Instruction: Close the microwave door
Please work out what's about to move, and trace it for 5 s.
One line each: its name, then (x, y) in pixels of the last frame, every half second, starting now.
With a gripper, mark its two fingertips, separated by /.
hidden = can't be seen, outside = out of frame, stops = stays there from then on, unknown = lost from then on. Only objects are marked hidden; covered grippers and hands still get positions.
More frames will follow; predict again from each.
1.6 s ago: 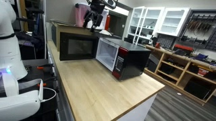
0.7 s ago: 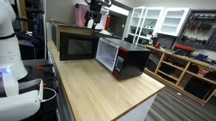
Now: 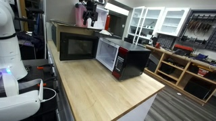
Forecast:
red and black microwave door: (79, 46) (79, 46) (79, 46) (79, 47) (79, 47) (80, 48) (84, 51) (91, 54) (99, 55) stops
gripper: (92, 27)/(85, 25) (86, 28)/(79, 27) (80, 29)/(73, 28) (77, 32)/(69, 31) (75, 35)/(67, 33) (77, 38)/(69, 37) (83, 37)/(74, 38) (84, 36)/(75, 37) (79, 36)/(71, 36) (82, 41)/(74, 39) (82, 40)/(74, 39)

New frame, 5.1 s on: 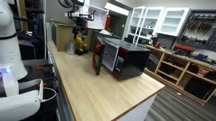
red and black microwave door: (98, 55) (98, 55) (98, 55) (99, 55) (100, 55) (100, 55) (101, 55) (102, 55) (104, 55) (105, 55) (107, 54)
gripper: (83, 41)/(75, 39) (86, 44)/(80, 43) (94, 47)/(87, 46) (98, 46)/(91, 48) (101, 48)/(94, 51) (101, 50)/(98, 53) (101, 51)/(101, 51) (104, 51)/(104, 51) (110, 50)/(110, 50) (114, 50)/(114, 50) (115, 50)/(112, 52)

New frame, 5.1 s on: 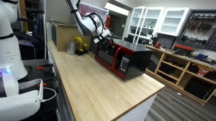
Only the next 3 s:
gripper: (114, 50)/(109, 53) (102, 58)/(93, 60) (92, 60)/(84, 57) (89, 46)/(83, 43) (86, 33)/(81, 31) (91, 25)/(85, 24) (95, 18)/(89, 18)

